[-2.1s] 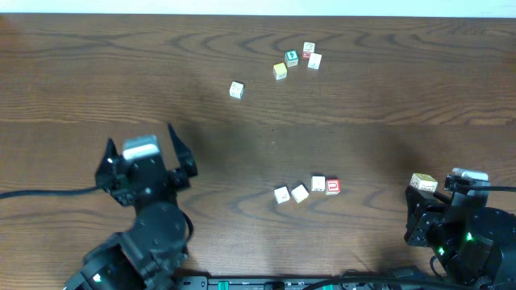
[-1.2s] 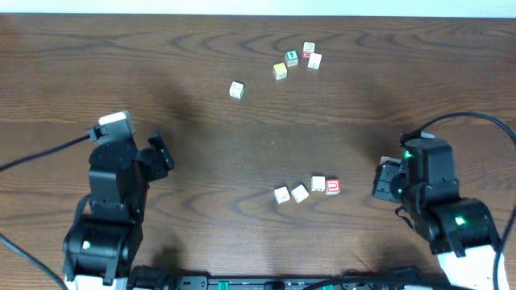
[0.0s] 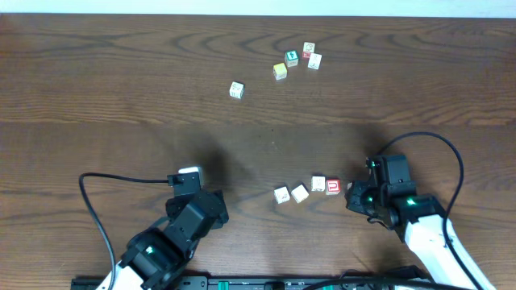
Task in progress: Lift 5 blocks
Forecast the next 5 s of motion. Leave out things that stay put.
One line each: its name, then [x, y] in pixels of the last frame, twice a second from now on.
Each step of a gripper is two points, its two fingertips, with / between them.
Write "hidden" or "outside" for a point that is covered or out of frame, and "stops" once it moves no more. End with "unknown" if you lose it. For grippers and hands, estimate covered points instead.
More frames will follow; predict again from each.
red letter U block: [333, 187] [332, 186] [331, 185] [331, 185] [330, 185] [329, 185] [328, 185] [327, 184] stops
white block with blue and yellow sides: [353, 189] [347, 192] [345, 193] [345, 193] [345, 193] [342, 192] [339, 192] [337, 191] stops
robot's left gripper: [193, 196]/[221, 192] [207, 194]/[233, 188] [223, 193]/[224, 192] [250, 196]/[251, 196] [264, 196]/[265, 196] [266, 196]/[267, 196] [266, 195]/[267, 195] [266, 195]/[267, 195] [264, 196]/[265, 196] [255, 201]/[256, 201] [226, 201]/[227, 201]
robot's right gripper: [348, 194]/[356, 197] [339, 194]/[355, 199] [339, 195]/[355, 201] [347, 185]/[358, 189] [367, 206]/[370, 207] [362, 208]/[362, 208] [355, 201]/[356, 202] [346, 189]/[350, 190] [350, 192]/[350, 192] [347, 210]/[347, 210] [322, 206]/[324, 206]

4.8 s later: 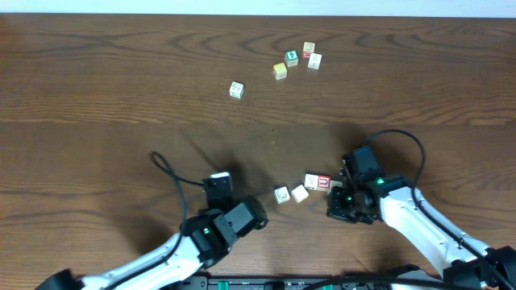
robot's left gripper: [229, 203]/[231, 203] [225, 200]/[226, 200] [225, 200]/[226, 200] [224, 201]/[226, 200] [223, 202]/[224, 201] [223, 201]/[225, 201] [237, 192]/[238, 192] [253, 203]/[254, 203] [258, 203]/[260, 203] [264, 198]/[265, 198] [257, 192]/[258, 192]
robot's right gripper: [333, 212]/[333, 212] [315, 199]/[318, 200] [299, 198]/[300, 198] [305, 206]/[305, 206] [331, 231]/[331, 231] [349, 214]/[349, 214] [361, 203]/[361, 203] [359, 202]/[359, 202] [353, 211]/[353, 211] [336, 213]/[336, 213] [321, 206]/[321, 206]

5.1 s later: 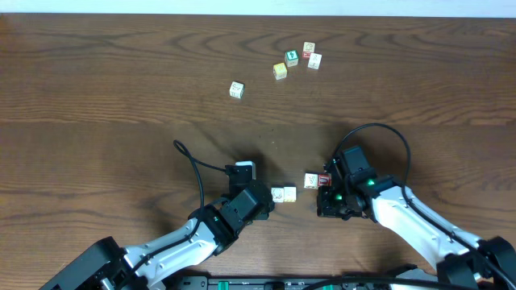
cream block with yellow side: [289, 194] [289, 194] [290, 194] [290, 194] [291, 193] [289, 190] [289, 189] [289, 189] [289, 186] stops
robot's left gripper: [257, 191]/[259, 191] [259, 190]/[260, 189] [262, 187]/[263, 187] [263, 190]/[264, 189] [271, 188]/[272, 188] [268, 185]/[269, 185] [266, 183]/[267, 183] stops
robot's right gripper: [319, 207]/[319, 207] [310, 202]/[310, 202] [304, 197]/[304, 197] [299, 199]/[299, 199] [299, 198]/[299, 198] [297, 192]/[297, 192] [297, 192]/[297, 192] [297, 190]/[297, 190] [298, 189]/[298, 189] [296, 180]/[296, 180] [301, 184]/[301, 184]

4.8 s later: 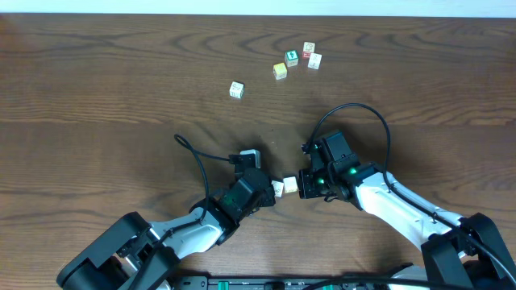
robot's right gripper: [299, 184]/[299, 184] [305, 191]/[305, 191] [306, 201]/[306, 201] [332, 221]/[332, 221] [353, 208]/[353, 208] [357, 193]/[357, 193] [348, 187]/[348, 187] [345, 185]/[345, 185] [356, 190]/[356, 190] [335, 204]/[335, 204] [339, 192]/[339, 192]

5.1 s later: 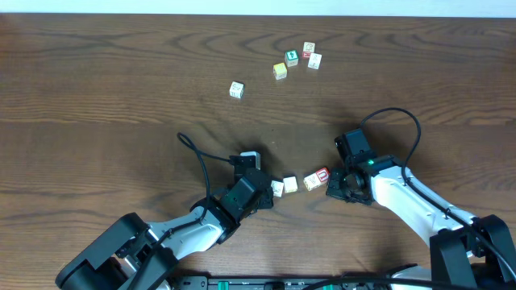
red letter U block: [323, 176] [323, 176] [323, 176] [323, 176] [323, 176] [323, 176] [323, 176] [323, 176] [322, 176] [317, 178] [313, 180]
robot's right gripper: [340, 191]/[340, 191] [341, 185]/[341, 185] [340, 183]/[340, 183] [339, 182]/[339, 182] [337, 181]/[337, 181] [350, 192]/[350, 192] [360, 178]/[360, 178] [349, 169]/[349, 169] [342, 166]/[342, 166] [333, 172]/[333, 172] [332, 175]/[332, 175]

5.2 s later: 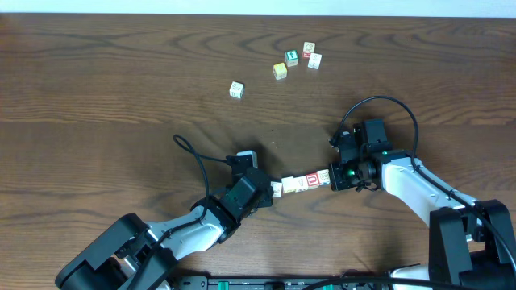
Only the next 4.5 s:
robot's left gripper: [263, 181]/[264, 181] [262, 180]/[263, 180] [240, 183]/[241, 183] [261, 205]/[262, 205] [267, 206]/[268, 206] [270, 204]/[271, 204] [273, 199]/[274, 199] [272, 203]/[273, 203] [260, 209]/[262, 209] [255, 194]/[256, 194]

